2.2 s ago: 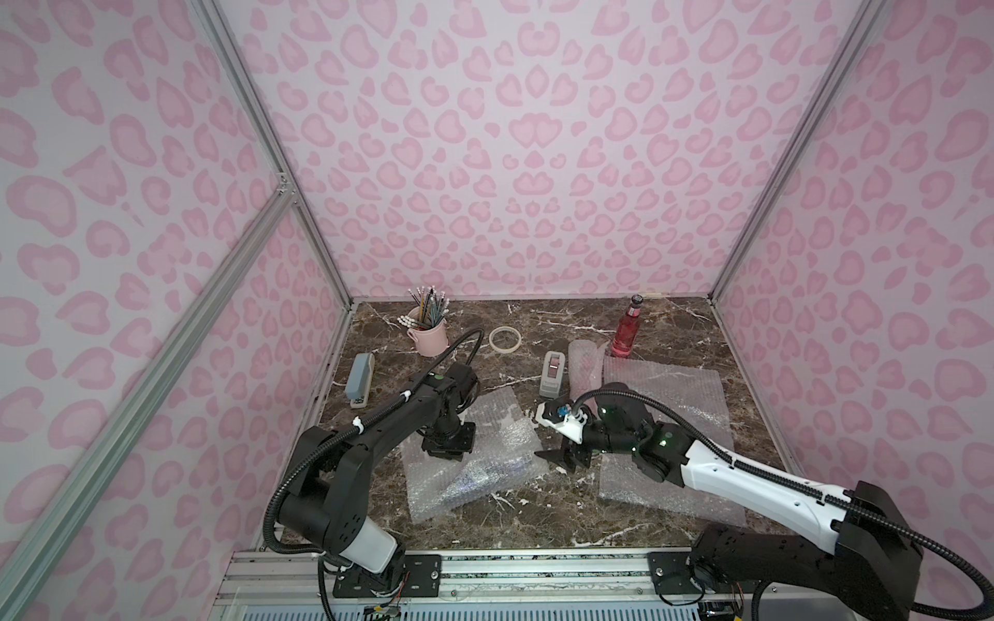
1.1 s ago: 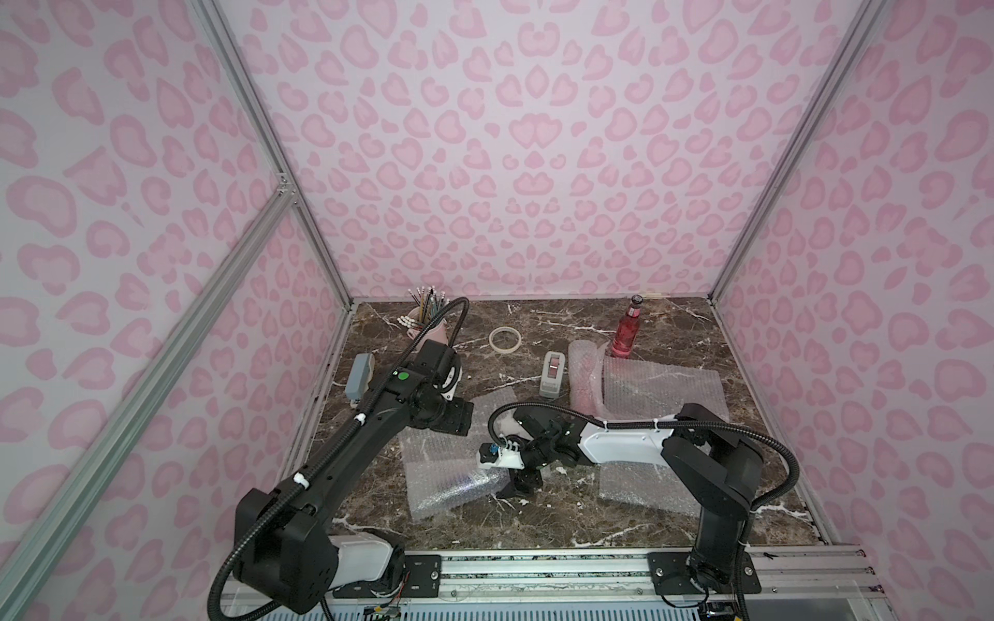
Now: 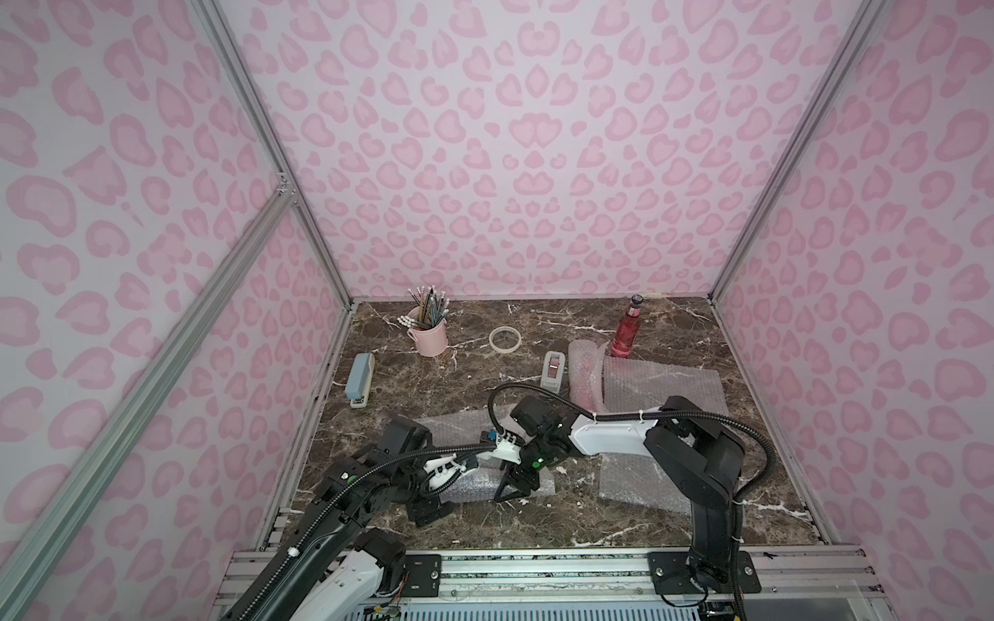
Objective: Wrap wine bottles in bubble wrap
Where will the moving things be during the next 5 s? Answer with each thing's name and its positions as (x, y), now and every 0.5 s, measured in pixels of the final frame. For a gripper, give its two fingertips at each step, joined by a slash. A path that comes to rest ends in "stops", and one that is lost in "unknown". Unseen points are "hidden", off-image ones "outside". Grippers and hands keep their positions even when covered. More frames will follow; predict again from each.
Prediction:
robot's left gripper: (444, 467)/(455, 505) (467, 481)/(462, 524) (477, 469)/(472, 508) (478, 473)/(474, 505) (485, 482)/(480, 507) (467, 481)/(466, 506) (463, 472)/(463, 512) (454, 460)/(457, 512) (449, 464)/(456, 516) (446, 452)/(455, 503) (454, 441)/(462, 491)
robot's right gripper: (495, 499)/(497, 482) (495, 503)/(498, 491) (493, 504)/(497, 494) (497, 505)/(502, 496) (499, 504)/(507, 484) (514, 489)/(522, 467) (520, 487)/(524, 456) (500, 501)/(498, 468) (472, 514)/(466, 483) (476, 507)/(473, 484) (504, 466)/(510, 445)

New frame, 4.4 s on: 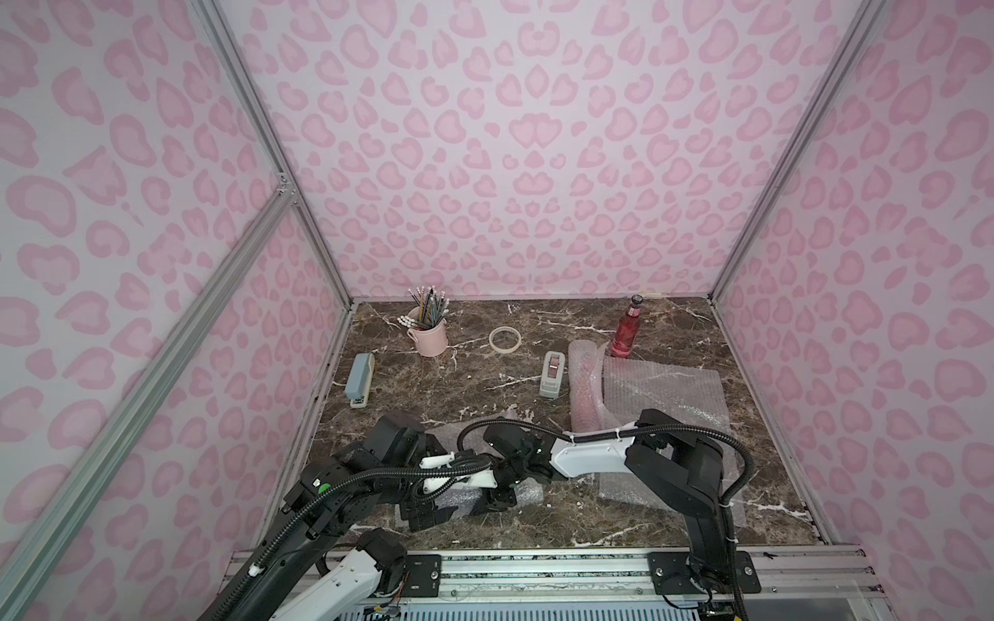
bubble wrap sheet: (467, 469) (484, 456) (501, 444) (500, 445) (496, 447) (498, 450) (501, 453) (503, 456) (494, 454) (482, 450) (475, 451)
clear bluish bottle: (474, 494) (487, 485) (500, 476) (499, 478) (496, 481) (498, 483) (502, 483) (506, 484) (500, 482) (491, 478) (486, 478)
robot's left gripper: (445, 455)/(455, 506) (453, 441)/(462, 491) (451, 454)/(456, 502) (448, 460)/(451, 509) (458, 475)/(451, 524) (475, 461)/(467, 505) (480, 463)/(477, 498) (486, 469)/(483, 490) (476, 467)/(476, 490) (466, 469)/(469, 492) (463, 472)/(469, 494)
robot's right gripper: (473, 512)/(470, 489) (501, 471)/(505, 449) (496, 481)/(501, 455) (489, 493)/(492, 468) (487, 492)/(487, 473) (487, 493)/(490, 478) (491, 491)/(496, 481) (491, 490)/(497, 477) (502, 482)/(512, 465) (525, 470)/(533, 450) (531, 494)/(536, 457)

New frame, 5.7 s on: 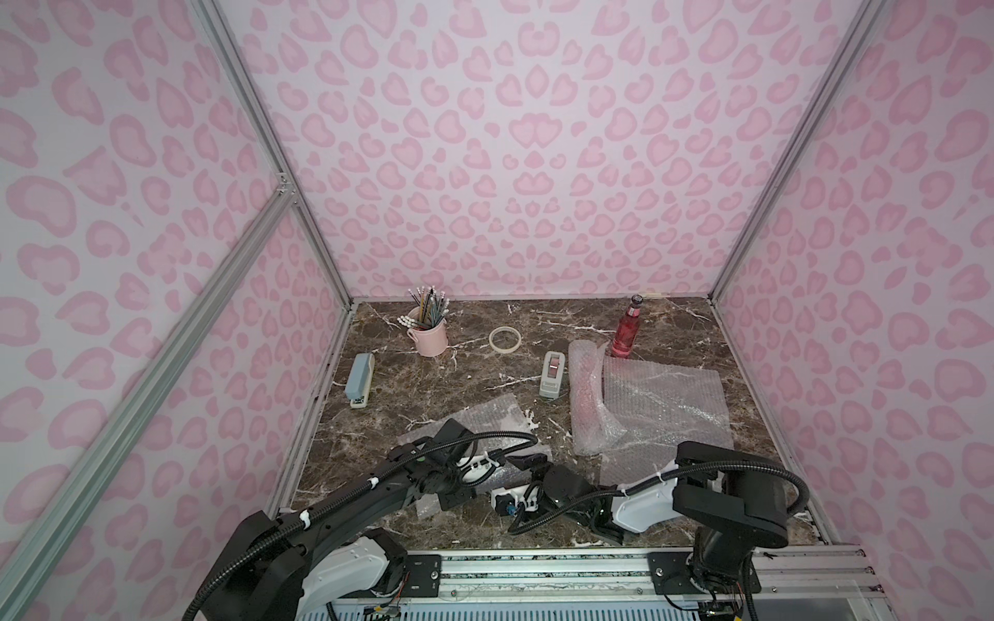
bubble wrap sheet: (471, 455) (467, 452) (459, 452) (452, 456) (448, 460) (443, 465) (442, 468) (468, 469) (476, 471) (485, 472) (488, 466)
clear bluish bottle: (483, 480) (480, 479) (473, 481) (466, 485) (461, 488) (452, 491) (453, 492) (475, 493) (481, 492) (488, 491) (489, 483)
robot's left gripper: (465, 474)/(471, 496) (465, 475)/(471, 497) (456, 469)/(464, 499) (455, 468)/(465, 512) (435, 446)/(452, 488) (411, 419)/(442, 450) (410, 421)/(442, 450) (424, 419)/(451, 450) (439, 412)/(463, 445) (438, 423)/(459, 461) (448, 464)/(453, 513)
robot's right gripper: (505, 493)/(508, 458) (491, 487)/(493, 456) (485, 481)/(485, 457) (482, 489)/(480, 461) (478, 496)/(475, 465) (465, 501)/(458, 468) (459, 499)/(451, 473) (492, 506)/(488, 481) (503, 500)/(508, 476) (487, 506)/(489, 479) (484, 499)/(486, 483)

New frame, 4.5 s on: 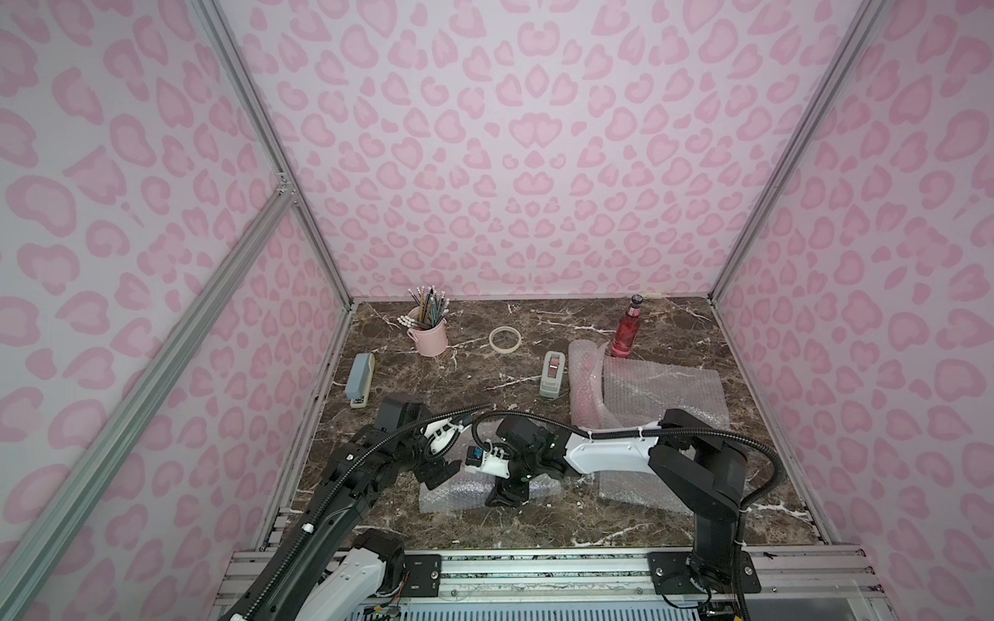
robot's left gripper: (438, 423)/(459, 461) (448, 464)/(453, 513) (477, 468)/(469, 511) (482, 462)/(478, 493) (490, 466)/(486, 490) (474, 464)/(472, 488) (467, 468)/(469, 492) (471, 475)/(477, 496) (475, 478)/(480, 499) (472, 477)/(478, 497) (460, 468)/(470, 491)
robot's right gripper: (487, 506)/(489, 479) (484, 499)/(486, 483) (484, 496)/(491, 487) (486, 494)/(493, 487) (487, 490)/(499, 473) (504, 478)/(519, 461) (538, 465)/(549, 434) (523, 504)/(524, 466) (502, 499)/(500, 464) (490, 493)/(486, 462) (483, 488)/(477, 458)

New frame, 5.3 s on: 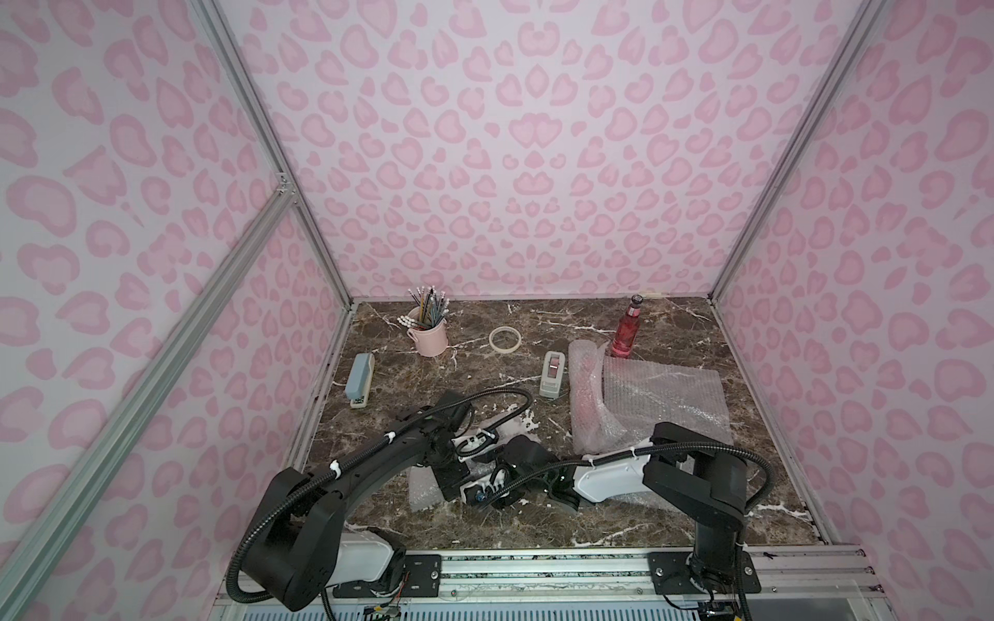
bubble wrap sheet: (471, 463) (471, 465) (470, 467) (469, 467) (487, 472) (498, 474) (499, 475) (500, 477) (501, 477) (497, 475) (491, 470)
clear bluish bottle: (477, 478) (477, 482) (477, 485) (475, 486) (490, 484) (498, 484) (499, 484) (500, 484) (501, 482) (497, 480) (492, 474)
robot's left gripper: (453, 459)/(469, 496) (449, 459)/(458, 500) (428, 463)/(440, 504) (425, 444)/(441, 484) (430, 460)/(441, 505) (451, 473)/(450, 522) (482, 465)/(473, 504) (485, 457)/(478, 487) (491, 459)/(485, 485) (479, 458)/(475, 484) (477, 454)/(477, 478)
robot's right gripper: (482, 490)/(476, 459) (480, 497)/(473, 465) (485, 494)/(478, 463) (480, 492)/(474, 463) (487, 493)/(486, 470) (497, 490)/(505, 476) (484, 489)/(494, 482) (485, 490)/(495, 481) (491, 483)/(506, 470) (506, 469)/(521, 454) (539, 452)/(554, 431)

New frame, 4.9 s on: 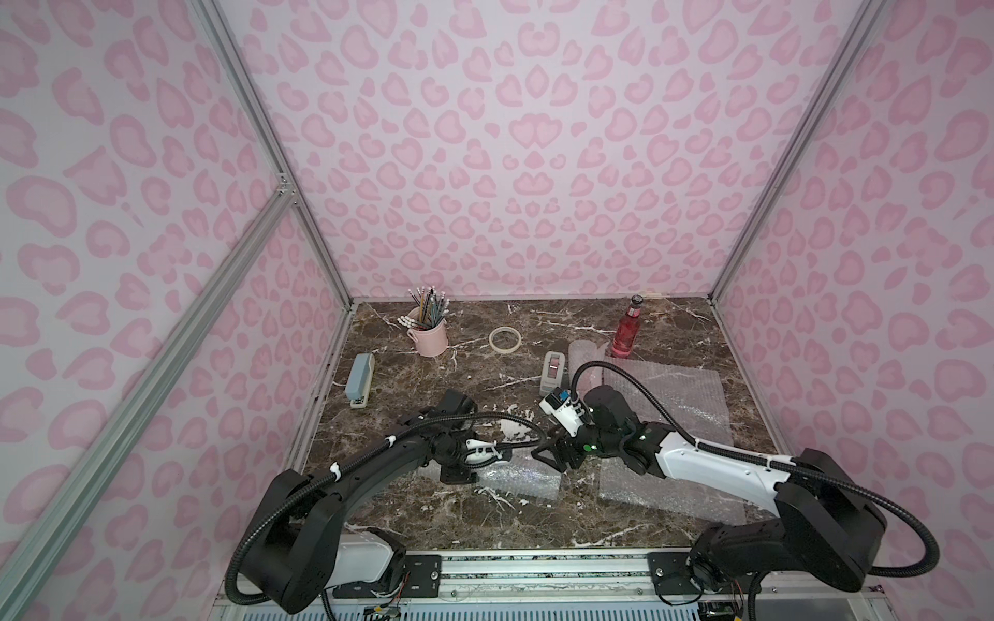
robot's left gripper: (477, 455)/(476, 480) (478, 453)/(479, 474) (479, 453)/(482, 473) (480, 447)/(483, 468) (477, 424)/(480, 455) (455, 391)/(469, 426) (438, 369)/(467, 392) (463, 381)/(491, 392) (522, 381)/(543, 385) (548, 376)/(560, 376) (551, 380)/(561, 379)
robot's right gripper: (532, 453)/(547, 434) (541, 496)/(548, 459) (505, 489)/(504, 457) (497, 465)/(498, 438) (492, 464)/(491, 440) (486, 479)/(486, 455) (501, 496)/(503, 457) (527, 454)/(541, 416) (562, 373)/(588, 363) (564, 359)/(581, 359) (563, 365)/(578, 366)

